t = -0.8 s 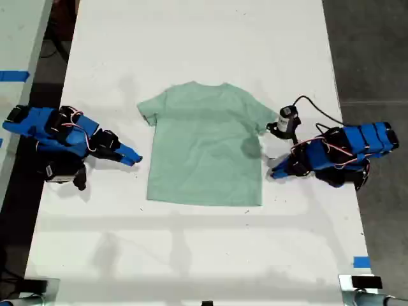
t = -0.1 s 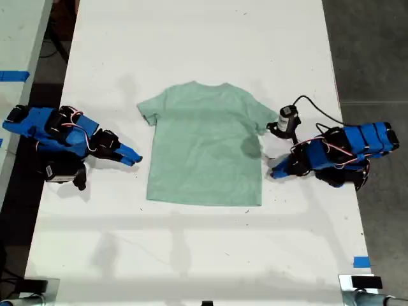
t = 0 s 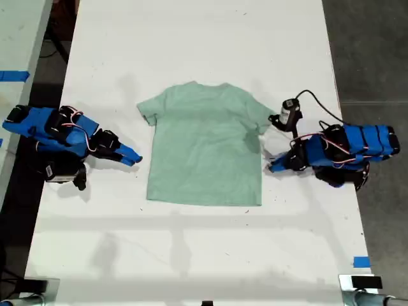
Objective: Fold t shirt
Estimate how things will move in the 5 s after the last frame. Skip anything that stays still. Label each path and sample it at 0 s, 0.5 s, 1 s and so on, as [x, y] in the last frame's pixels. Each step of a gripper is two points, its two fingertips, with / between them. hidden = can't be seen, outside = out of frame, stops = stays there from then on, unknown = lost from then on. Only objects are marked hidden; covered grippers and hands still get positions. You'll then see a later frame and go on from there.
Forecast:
robot's right gripper: [274, 165]/[272, 168] [275, 149]/[273, 150] [264, 135]/[262, 134] [282, 111]/[267, 104] [287, 119]/[278, 115] [273, 121]/[266, 119] [270, 116]/[269, 116] [254, 106]/[252, 105] [226, 113]/[225, 113] [216, 120]/[207, 119] [254, 120]/[253, 119]

